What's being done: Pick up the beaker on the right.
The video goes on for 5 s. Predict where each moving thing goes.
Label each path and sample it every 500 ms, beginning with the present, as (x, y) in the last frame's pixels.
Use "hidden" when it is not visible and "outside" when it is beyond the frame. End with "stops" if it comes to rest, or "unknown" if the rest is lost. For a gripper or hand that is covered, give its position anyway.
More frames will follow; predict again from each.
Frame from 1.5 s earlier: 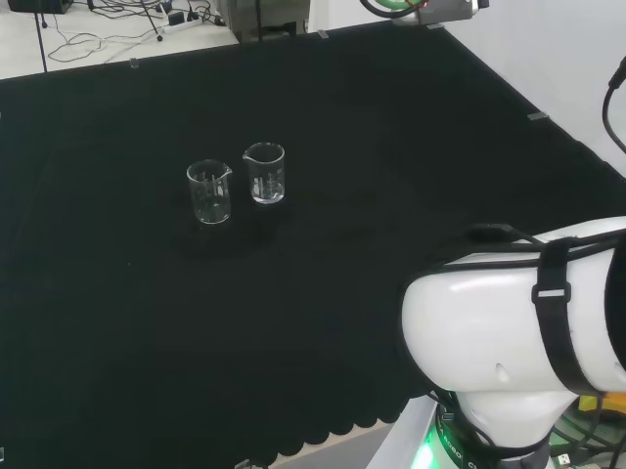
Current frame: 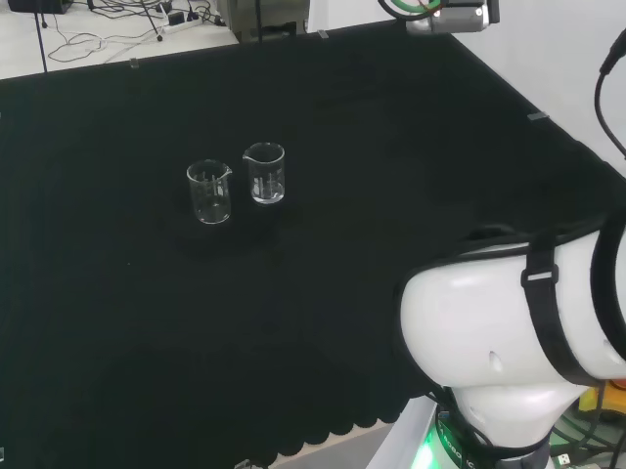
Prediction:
robot's hand: outside outside (352, 25) (341, 57) (331, 63) (318, 94) (305, 116) (300, 130) (294, 144) (293, 151) (281, 150)

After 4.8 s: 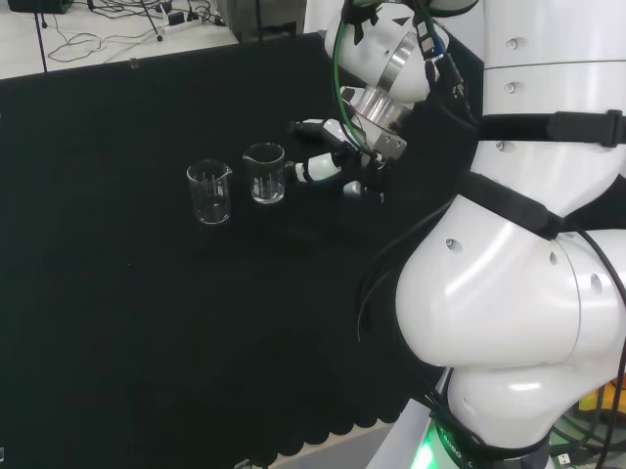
clear glass beaker: (265, 173) (265, 173) (265, 173) (265, 173) (265, 173) (265, 173) (265, 173) (265, 173) (265, 173) (265, 168) (272, 152)
robot's hand: (289, 149) (275, 155) (274, 155) (268, 155) (263, 156) (258, 160) (254, 159) (252, 160) (252, 166) (256, 166) (263, 155)

